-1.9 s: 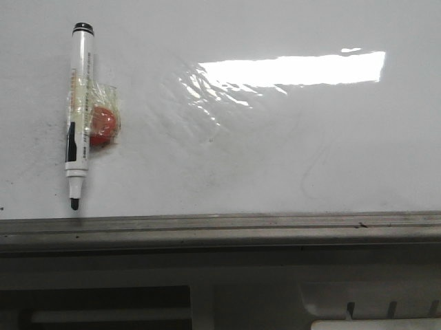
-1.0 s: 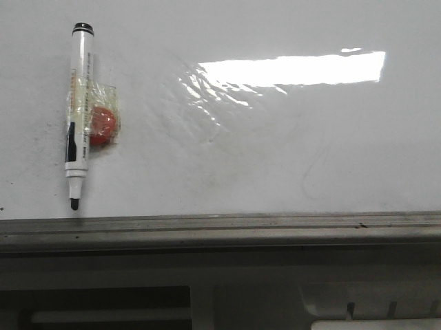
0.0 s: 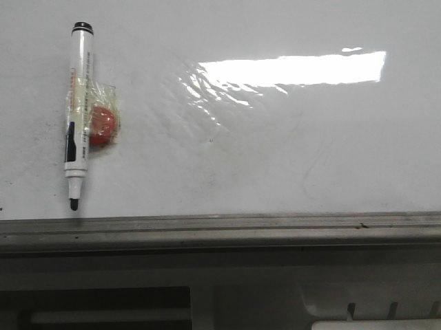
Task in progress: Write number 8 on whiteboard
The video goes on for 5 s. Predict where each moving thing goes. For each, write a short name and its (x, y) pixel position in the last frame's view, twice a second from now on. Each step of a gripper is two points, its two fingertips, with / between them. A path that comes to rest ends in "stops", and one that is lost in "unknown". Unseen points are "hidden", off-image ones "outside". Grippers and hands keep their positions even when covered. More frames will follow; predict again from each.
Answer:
white marker with taped red magnet: (85, 115) (85, 115) (85, 115) (85, 115) (85, 115) (90, 115) (101, 114) (103, 99) (139, 74) (150, 86) (152, 53)
left gripper: outside outside outside outside (53, 86)/(22, 103) (90, 149)/(67, 148) (111, 169)/(98, 159) (102, 166)/(91, 151) (121, 150)/(106, 120) (122, 159)/(107, 125) (63, 89)/(40, 75)
right gripper: outside outside outside outside outside outside outside outside (226, 81)/(272, 79) (112, 68)/(172, 62) (129, 32)/(174, 30)

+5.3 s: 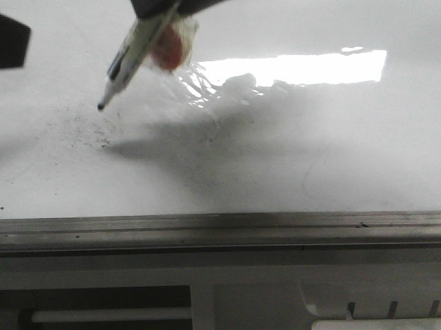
white marker with taped red magnet: (153, 33) (189, 6) (196, 26) (210, 27) (222, 0) (185, 0) (176, 20) (178, 39) (128, 51) (65, 66) (50, 69)
left gripper: (28, 47)/(0, 45) outside outside outside outside (53, 31)/(17, 24) (121, 72)/(91, 53) (182, 111)/(156, 81) (139, 111)/(116, 93) (84, 108)/(64, 107) (75, 90)/(38, 104)
right gripper: (139, 10)/(176, 10) outside outside (181, 19)/(215, 16) outside outside outside (158, 8)/(198, 0) (161, 19)/(209, 16) (163, 33)/(223, 35) (191, 22)/(233, 25)

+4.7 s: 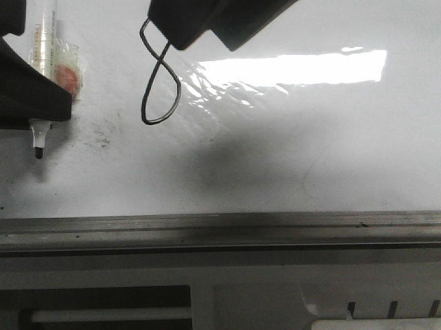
left gripper: (71, 107)/(52, 110) (78, 78)/(29, 100) (15, 42)/(1, 66) outside outside outside outside outside outside outside outside
right gripper: (169, 38)/(226, 41) (206, 11)/(238, 14) outside outside outside outside outside outside outside outside outside

